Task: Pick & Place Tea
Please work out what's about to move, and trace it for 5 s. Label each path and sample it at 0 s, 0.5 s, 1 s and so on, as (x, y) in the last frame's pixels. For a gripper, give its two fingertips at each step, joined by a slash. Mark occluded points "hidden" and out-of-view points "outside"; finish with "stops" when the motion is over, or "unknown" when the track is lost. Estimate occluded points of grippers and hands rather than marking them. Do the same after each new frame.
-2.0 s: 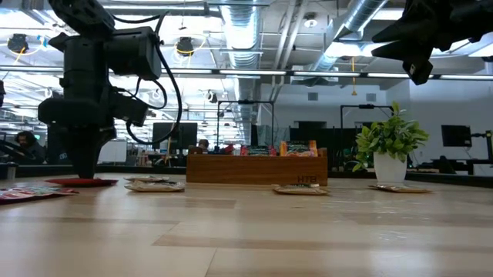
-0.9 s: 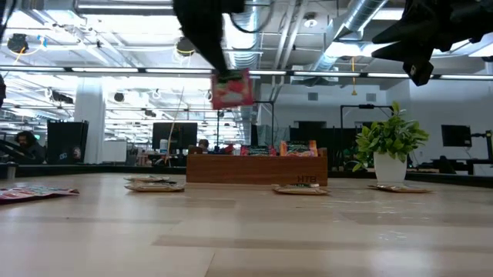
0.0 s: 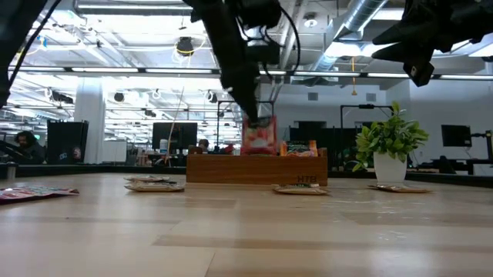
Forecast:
red tea packet: (259, 135) (257, 145) (259, 153) (259, 153) (259, 155) (258, 163) stops
robot's left gripper: (256, 120)/(256, 120) (252, 130)/(252, 130) (254, 137)/(254, 137) (256, 137)/(256, 137) (255, 137)/(255, 137) (245, 130)/(246, 133) (161, 82)/(156, 73) (69, 126)/(45, 119) (60, 158)/(36, 155) (73, 163)/(51, 162) (28, 195)/(2, 197)
robot's right gripper: (373, 45)/(371, 56) (372, 53)/(371, 63) stops

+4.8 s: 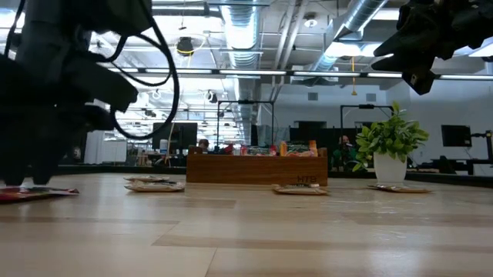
red tea packet: (25, 194) (32, 187) (39, 180) (150, 94) (237, 66) (254, 66) (255, 66) (257, 64) (257, 65) (256, 68) (256, 72)
robot's left gripper: (36, 185)/(10, 186) (20, 195)/(10, 196) (30, 179)/(29, 179) (130, 72)/(130, 72) (226, 54)/(226, 54) (235, 55)/(235, 55) (236, 55)/(236, 55) (237, 55)/(237, 55) (238, 54)/(238, 54) (238, 55)/(238, 55) (224, 63)/(223, 63)
robot's right gripper: (373, 56)/(372, 67) (373, 55)/(372, 67) (373, 55)/(372, 67) (364, 32)/(361, 45) (316, 17)/(314, 31) (269, 16)/(271, 36) (259, 33)/(261, 48) (259, 37)/(260, 43) (260, 40)/(260, 40) (261, 44)/(261, 44) (260, 51)/(260, 51)

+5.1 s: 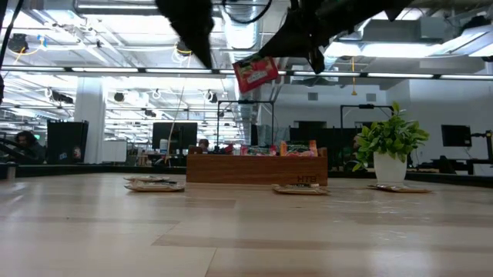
red tea packet: (256, 73) (263, 97) (258, 117) (256, 134) (260, 142) (259, 142) (255, 155) stops
robot's left gripper: (210, 68)/(208, 69) (174, 73)/(173, 74) (159, 56)/(161, 47) (137, 56)/(138, 43) (133, 64)/(135, 51) stops
robot's right gripper: (261, 54)/(261, 54) (273, 88)/(273, 88) (266, 95)/(266, 95) (259, 114)/(259, 114) (263, 123)/(263, 123) (263, 123)/(263, 123) (260, 121)/(264, 123) (258, 121)/(261, 124) (258, 119)/(258, 119) (248, 134)/(248, 134) (258, 143)/(258, 143)

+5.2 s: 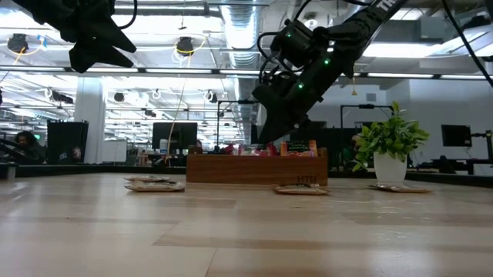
robot's right gripper: (258, 143)/(258, 143) (259, 130)/(259, 130) (345, 102)/(345, 102) (490, 70)/(490, 70) outside outside outside outside outside outside outside

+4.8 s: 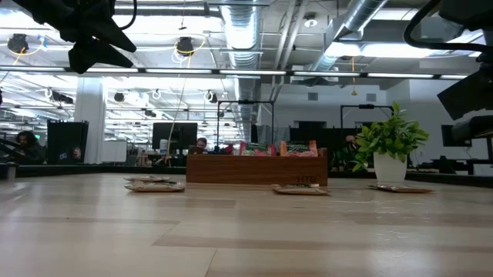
beige tea packet: hidden hidden (490, 114) (376, 84) (263, 54) (258, 55) (254, 56) (250, 58) stops
robot's left gripper: (133, 64)/(135, 51) (133, 64)/(135, 50) (133, 63)/(137, 48) (133, 63)/(137, 48) (149, 47)/(152, 29) (196, 36)/(199, 13) (235, 28)/(241, 7) (245, 38)/(253, 21) (245, 41)/(254, 24) (247, 47)/(254, 35) (251, 46)/(251, 46)
robot's right gripper: outside outside outside (368, 82)/(368, 82) (280, 57)/(280, 57) (262, 55)/(262, 55) (265, 58)/(265, 58) stops

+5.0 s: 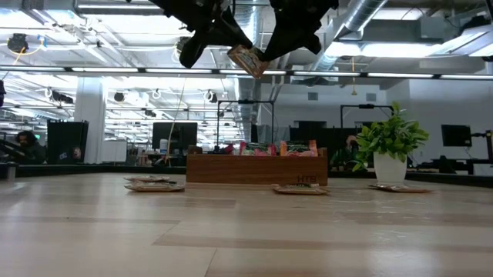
beige tea packet: (248, 61) (241, 72) (228, 97) (215, 122) (218, 136) (222, 144) (220, 148) (218, 151) (216, 156) stops
robot's left gripper: (251, 46)/(251, 46) (243, 58)/(243, 58) (225, 93)/(225, 93) (214, 107)/(214, 107) (219, 114)/(219, 114) (223, 129)/(223, 129) (222, 131)/(222, 131) (219, 135)/(219, 135) (217, 136)/(221, 133) (218, 132)/(222, 130) (216, 141)/(220, 141)
robot's right gripper: (265, 59)/(265, 59) (267, 58)/(269, 61) (303, 73)/(302, 76) (318, 44)/(318, 49) (328, 26)/(328, 34) (328, 24)/(329, 32) stops

